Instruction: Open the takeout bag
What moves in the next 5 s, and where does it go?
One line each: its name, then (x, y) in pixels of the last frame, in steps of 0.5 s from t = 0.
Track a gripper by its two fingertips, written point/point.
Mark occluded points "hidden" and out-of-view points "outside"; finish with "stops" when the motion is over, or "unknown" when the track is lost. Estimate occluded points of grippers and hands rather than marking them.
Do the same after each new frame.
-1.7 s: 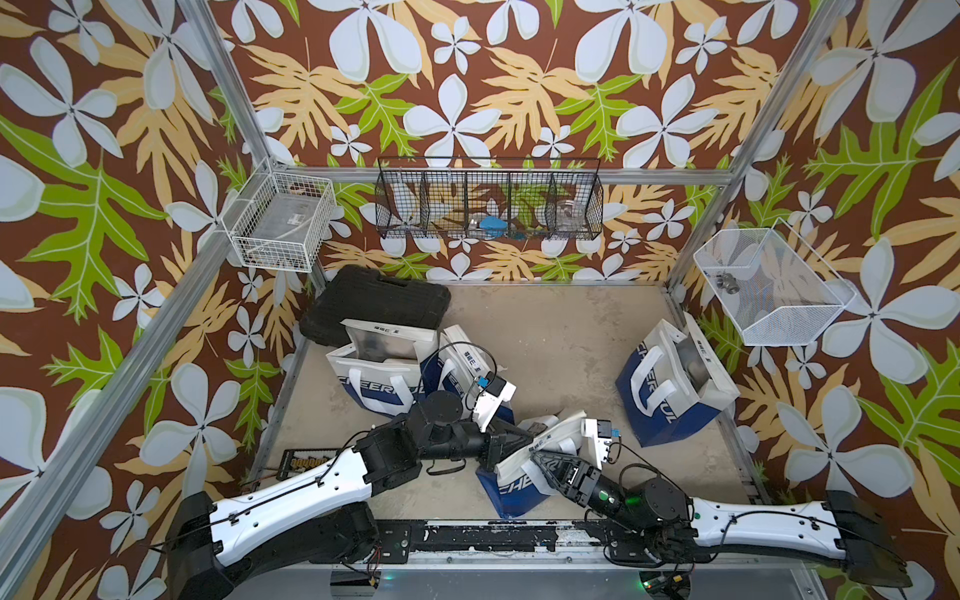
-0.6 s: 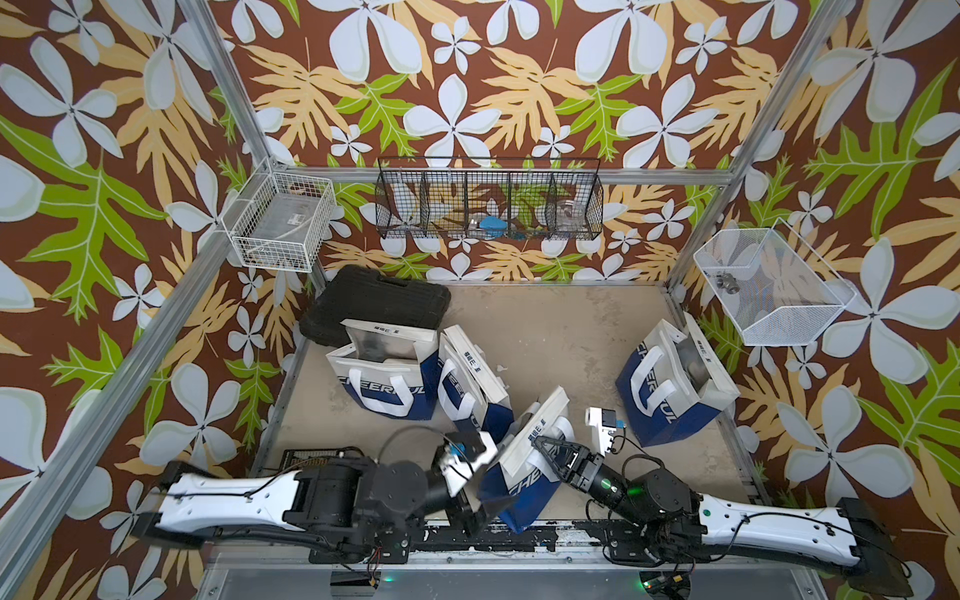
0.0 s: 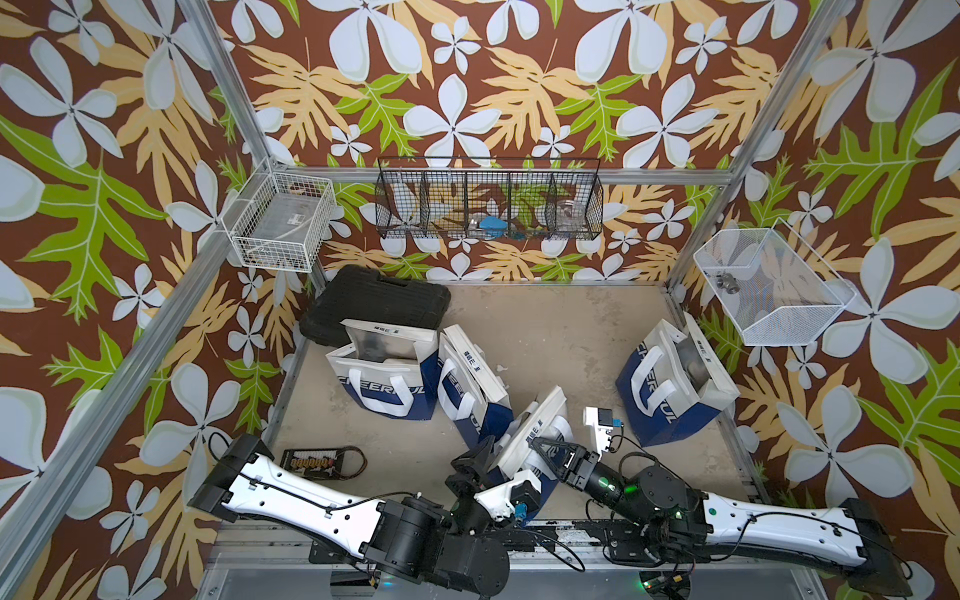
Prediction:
robot's left gripper: (492, 438)/(517, 469) (505, 444)/(511, 452) (506, 440)/(509, 445) (513, 432)/(514, 434) (510, 431)/(511, 433) (508, 429)/(510, 430) (502, 436)/(503, 437) (488, 450)/(501, 467) (494, 476)/(506, 495) (496, 464)/(498, 465) (495, 475)/(497, 476)
robot's right gripper: (534, 440)/(534, 440) (533, 439)/(533, 439) (537, 436)/(537, 437) (518, 450)/(539, 442) (528, 441)/(530, 440) (542, 441)/(551, 438) (525, 436)/(530, 434) (513, 428)/(513, 430) (500, 439)/(500, 439) (506, 432)/(506, 432) (512, 421)/(512, 421)

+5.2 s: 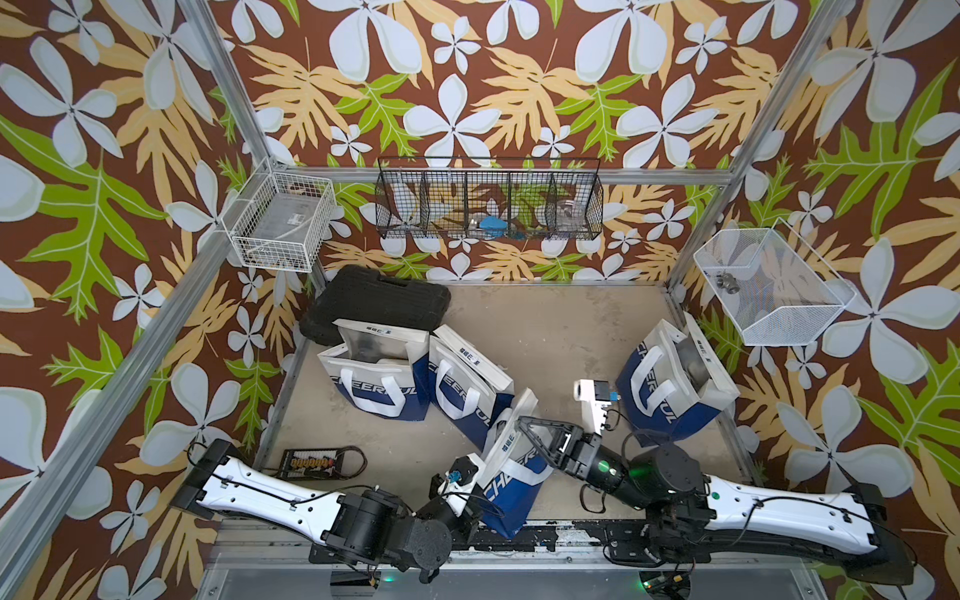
blue and white takeout bag: (510, 468) (513, 474) (516, 476) (515, 477) (511, 478) (506, 478) (503, 477) (494, 478) (490, 474) (481, 466) (468, 463)
robot's left gripper: (491, 476)/(492, 477) (498, 481)/(499, 482) (499, 480)/(500, 481) (493, 477)/(494, 478) (485, 459)/(502, 475) (479, 437)/(504, 460) (489, 454)/(515, 488) (463, 425)/(491, 448) (489, 434)/(492, 436) (491, 412)/(492, 413) (461, 388)/(482, 404)
robot's right gripper: (519, 421)/(518, 421) (497, 480)/(496, 478) (488, 459)/(487, 460) (485, 435)/(485, 436) (527, 411)/(528, 408) (559, 417)/(588, 405) (549, 435)/(572, 424) (528, 453)/(536, 435) (517, 444)/(527, 424) (510, 445)/(510, 444) (510, 458)/(515, 446)

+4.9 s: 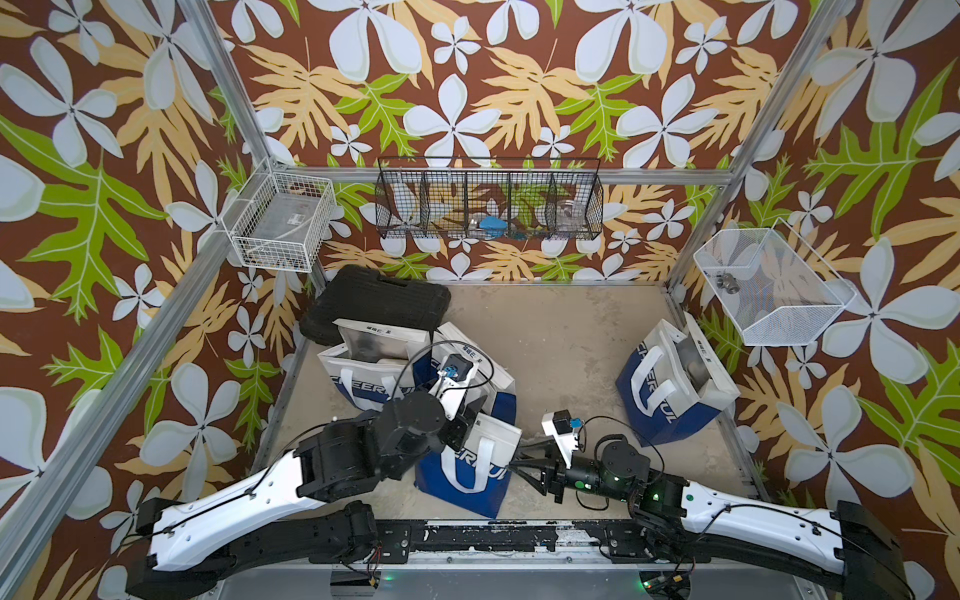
blue and white takeout bag: (470, 462) (461, 468) (459, 468) (466, 467) (471, 466) (475, 466) (479, 465) (485, 460) (502, 438) (504, 453) (504, 447)
robot's left gripper: (466, 384)/(486, 399) (475, 441)/(492, 463) (480, 455)/(498, 481) (485, 446)/(504, 472) (497, 437)/(511, 460) (489, 423)/(506, 444) (509, 432)/(524, 454) (516, 434)/(517, 435) (522, 412)/(522, 413) (514, 415)/(533, 439) (525, 419)/(535, 434)
robot's right gripper: (510, 464)/(515, 452) (493, 473)/(499, 458) (491, 464)/(492, 462) (499, 465)/(500, 463) (507, 460)/(508, 458) (519, 453)/(520, 452) (514, 457)/(516, 455) (516, 458)/(517, 457) (546, 425)/(548, 424) (540, 436)/(541, 435) (529, 447)/(530, 446)

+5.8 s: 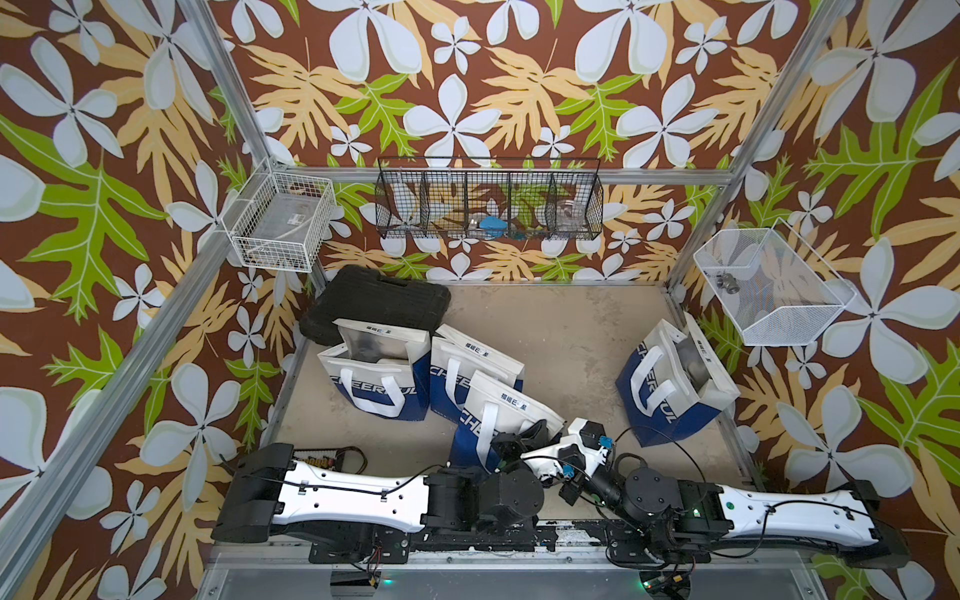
blue and white takeout bag: (504, 438) (537, 435) (550, 430) (541, 443) (532, 449) (528, 444) (529, 442) (531, 441) (540, 436) (563, 424) (555, 430)
robot's left gripper: (542, 420)/(543, 421) (532, 404)/(533, 405) (546, 425)/(546, 426) (541, 410)/(541, 410) (541, 403)/(542, 404) (530, 391)/(531, 392) (527, 392)/(528, 392) (528, 398)/(528, 398) (516, 389)/(517, 389) (579, 442)/(593, 460) (578, 446)/(606, 475)
robot's right gripper: (536, 445)/(537, 444) (567, 412)/(568, 411) (561, 426)/(582, 415) (571, 413)/(593, 412) (567, 401)/(592, 398) (539, 425)/(558, 421) (525, 395)/(542, 395) (517, 388)/(532, 389) (571, 381)/(572, 381) (577, 388)/(578, 388) (583, 392)/(583, 392)

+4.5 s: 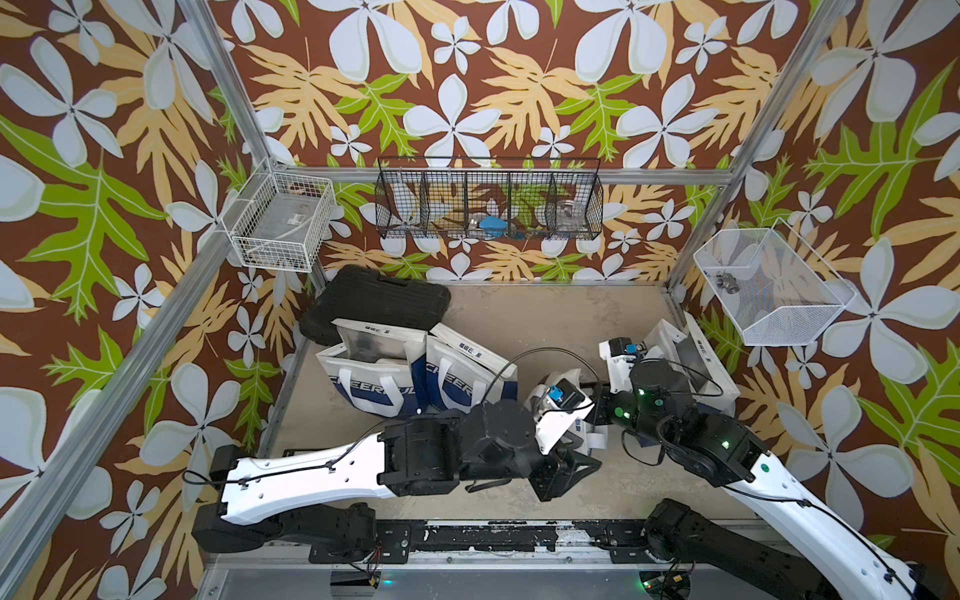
blue and white takeout bag: (564, 423) (555, 430) (562, 435) (562, 439) (558, 447) (556, 447) (533, 449) (542, 447) (554, 440) (573, 421) (584, 418)
robot's left gripper: (581, 443)/(598, 465) (576, 445)/(604, 473) (560, 410)/(596, 434) (552, 398)/(586, 412) (556, 403)/(557, 404) (565, 406)/(566, 407) (554, 408)/(555, 409) (554, 411)/(556, 412) (535, 395)/(536, 396) (543, 393)/(565, 407) (573, 450)/(623, 498)
robot's right gripper: (572, 389)/(573, 389) (584, 390)/(584, 390) (582, 391)/(582, 392) (584, 401)/(585, 401) (590, 391)/(605, 392) (574, 414)/(587, 415) (545, 417)/(563, 417) (547, 414)/(548, 414) (588, 392)/(589, 392) (600, 397)/(601, 397) (612, 379)/(613, 380)

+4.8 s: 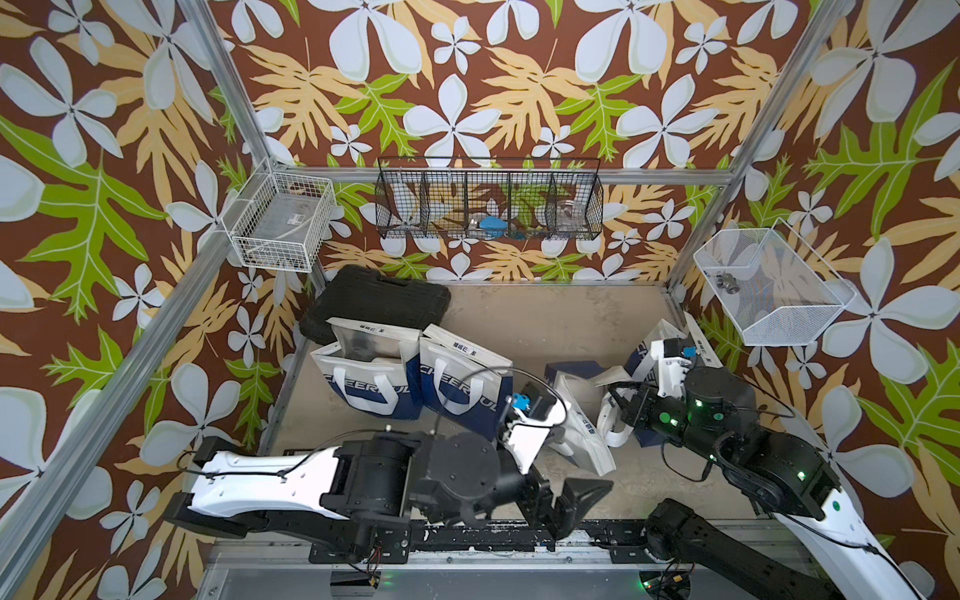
blue and white takeout bag: (585, 415) (582, 421) (578, 416) (579, 415) (569, 412) (583, 397) stops
open blue and white takeout bag: (369, 371) (369, 371) (369, 371) (369, 371) (369, 371) (369, 371) (370, 369) (374, 362) (376, 352) stops
open blue and white takeout bag: (674, 384) (674, 384) (674, 384) (674, 384) (674, 384) (674, 384) (675, 384) (682, 383) (675, 377) (663, 360) (662, 357)
robot's left gripper: (566, 434)/(611, 485) (539, 398)/(591, 416) (566, 410)/(597, 418) (574, 401)/(577, 401) (540, 404)/(550, 407) (524, 374)/(565, 389) (386, 317)/(443, 325) (353, 365)/(396, 364) stops
robot's right gripper: (609, 386)/(610, 386) (609, 392)/(609, 392) (593, 386)/(594, 386) (595, 371)/(595, 371) (601, 359)/(601, 360) (591, 366)/(615, 372) (648, 308)/(697, 315) (670, 362)/(718, 380) (655, 375)/(695, 394) (629, 357)/(669, 366) (628, 357)/(668, 366)

